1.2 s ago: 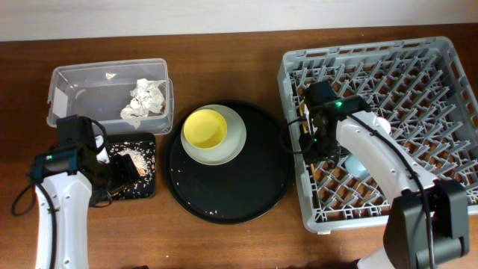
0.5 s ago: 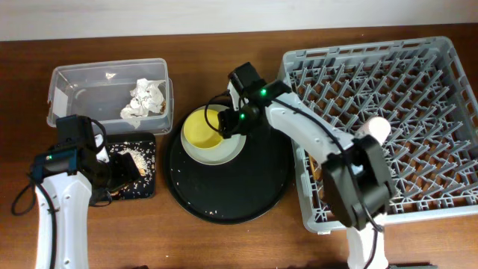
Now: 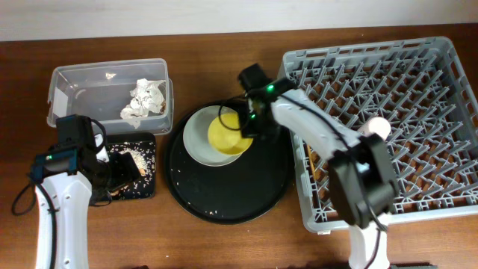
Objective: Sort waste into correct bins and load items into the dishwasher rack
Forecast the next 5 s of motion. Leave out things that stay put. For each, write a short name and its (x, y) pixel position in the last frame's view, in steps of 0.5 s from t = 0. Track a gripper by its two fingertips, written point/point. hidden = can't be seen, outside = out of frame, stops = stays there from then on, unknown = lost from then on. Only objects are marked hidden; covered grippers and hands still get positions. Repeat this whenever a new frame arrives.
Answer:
yellow bowl: (230, 134) (338, 85) (378, 69) (361, 82) (353, 91) (353, 91) (353, 91) hidden hidden (353, 91) (353, 91)
pale grey plate: (215, 135) (215, 135) (215, 135) (215, 135) (215, 135) (223, 138) (243, 127) (285, 115) (315, 111) stops
robot's left gripper: (107, 192)/(137, 175) (105, 193)/(139, 173) (105, 193)/(139, 173) (105, 192)/(139, 173) (105, 192)/(139, 173) (105, 192)/(139, 173) (105, 192)/(139, 173) (105, 192)/(139, 173) (105, 192)/(139, 173) (146, 177)/(183, 176) (127, 184)/(170, 187)
robot's right gripper: (250, 134)/(250, 134) (406, 49)/(406, 49) (383, 70)/(383, 70) (358, 81)/(361, 80) (294, 98)/(330, 95) (239, 144)/(256, 144) (262, 148)/(262, 148) (372, 102)/(373, 102) (314, 121)/(336, 120) (325, 127)/(362, 128) (335, 176)/(375, 171)

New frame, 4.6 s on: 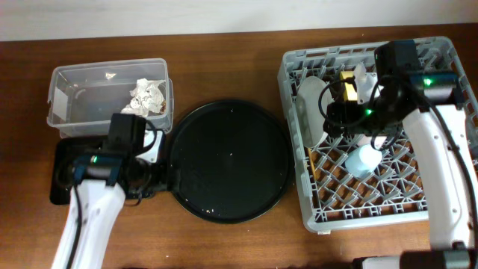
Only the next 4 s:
robot's left gripper: (144, 179)/(182, 179) (127, 184)/(170, 187) (127, 184)/(170, 187) (127, 185)/(170, 188) (127, 185)/(170, 188) (130, 164)/(172, 168) (132, 171)/(171, 172) stops
robot's right gripper: (325, 129)/(363, 129) (335, 176)/(375, 171) (338, 173)/(380, 164) (324, 167)/(362, 159) stops

